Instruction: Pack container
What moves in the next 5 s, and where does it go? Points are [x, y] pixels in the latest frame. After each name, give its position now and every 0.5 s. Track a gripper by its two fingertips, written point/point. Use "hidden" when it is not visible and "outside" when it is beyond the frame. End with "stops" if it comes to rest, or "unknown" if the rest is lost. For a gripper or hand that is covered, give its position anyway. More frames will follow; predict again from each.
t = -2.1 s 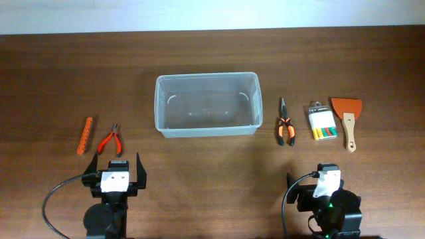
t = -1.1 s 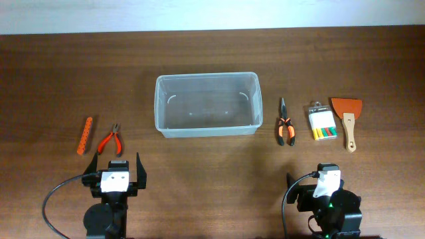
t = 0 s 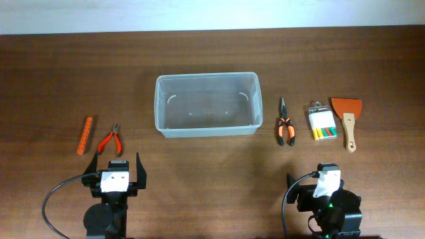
robot's left gripper: [98, 154]/[136, 154] [98, 154]/[136, 154] [99, 152]/[137, 153] [97, 144]/[136, 146] [92, 91]/[132, 95] [98, 81]/[135, 85] [102, 83]/[138, 87] stops
robot's right gripper: [288, 175]/[320, 173] [288, 175]/[320, 173] [289, 173]/[320, 171] [288, 164]/[320, 159] [296, 129]/[333, 122] [323, 108]/[357, 115] [354, 113]/[388, 123] [344, 122]/[373, 128] [338, 119]/[365, 122] [337, 121]/[361, 124] [338, 123]/[360, 126]

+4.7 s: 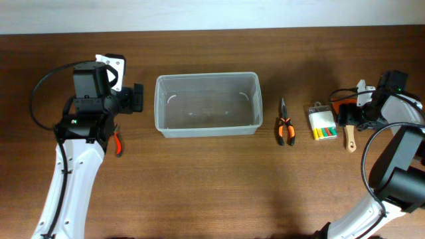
orange scraper with wooden handle: [348, 121] [348, 121] [348, 121] [349, 121] [350, 120] [350, 119] [334, 106] [277, 96] [220, 87] [219, 99] [218, 106]
robot's right gripper: [338, 120]/[361, 123] [339, 123]/[359, 126] [341, 123]/[358, 125] [343, 123]/[356, 125] [345, 121]/[356, 123] [344, 121]/[353, 123] [360, 78]/[367, 79] [254, 59]/[260, 54] [219, 91]/[220, 84] [219, 102]/[221, 85] [248, 70]/[270, 43]

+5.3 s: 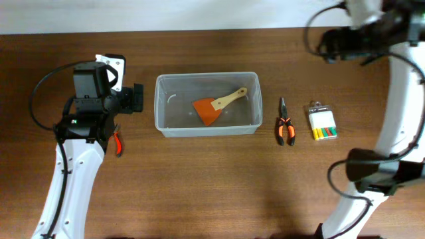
clear pack of coloured screwdrivers: [322, 122] [322, 122] [322, 122] [322, 122] [325, 114] [329, 105] [256, 68] [227, 111] [233, 116] stops
robot's right gripper: [318, 51]/[352, 45] [325, 90]/[355, 92] [308, 118]/[335, 114] [308, 127]/[335, 124] [313, 126]/[331, 124] [319, 105]/[334, 104] [246, 69]/[260, 57] [226, 118]/[229, 103] [235, 123]/[238, 101] [246, 85]/[263, 56] [302, 88]/[325, 87]

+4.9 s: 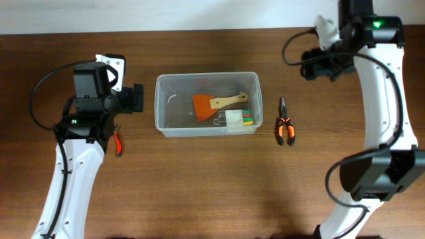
orange and black long-nose pliers: [286, 123] [286, 123] [286, 123] [284, 123] [283, 123] [283, 123] [283, 123] [284, 123] [285, 123] [287, 121] [297, 110]
robot's right gripper: [302, 77]/[326, 74] [291, 119]/[309, 120] [289, 124]/[304, 125] [287, 125]/[302, 125] [287, 125]/[302, 125] [286, 123]/[301, 123] [284, 130]/[298, 129] [286, 128]/[298, 127] [286, 129]/[297, 127] [289, 128]/[293, 128] [305, 114]/[306, 114]

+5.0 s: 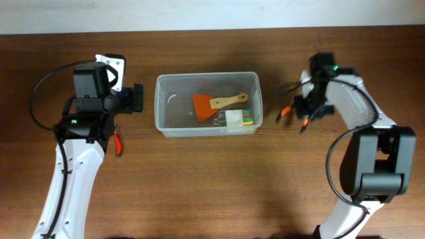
orange and black long-nose pliers: [297, 110] [272, 70] [202, 102] [197, 110] [195, 113] stops
robot's left gripper: [102, 83]/[138, 87] [102, 83]/[138, 87] [102, 83]/[138, 87] [102, 83]/[138, 87] [102, 83]/[138, 87] [100, 91]/[135, 92] [94, 133]/[125, 126] [106, 145]/[129, 138] [115, 147]/[131, 142] [123, 144]/[123, 144] [116, 101]/[116, 100]
robot's right gripper: [305, 114]/[306, 114] [270, 63]/[271, 63] [207, 92]/[207, 91] [199, 113]/[197, 92] [245, 55]/[268, 38] [339, 56]/[373, 65] [336, 79]/[367, 90] stops

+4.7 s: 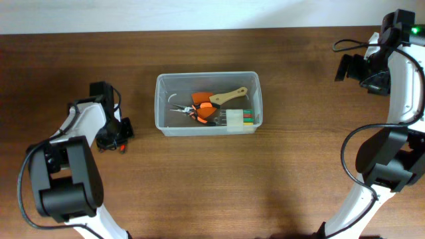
small red-handled cutting pliers: [114, 137] hidden hidden [188, 114] stops
orange bit holder strip: hidden hidden [85, 135] [85, 135] [85, 135] [85, 135] [85, 135] [85, 135] [85, 136] [86, 127] [120, 73]
robot's left gripper: [122, 143]/[123, 143] [134, 68]/[134, 68] [189, 92]/[189, 93] [184, 111]/[188, 120] [163, 69]/[176, 85] [72, 111]/[92, 112] [71, 131]/[93, 131] [76, 136]/[96, 136] [82, 138]/[90, 138] [82, 136]/[86, 136] [133, 55]/[136, 57]

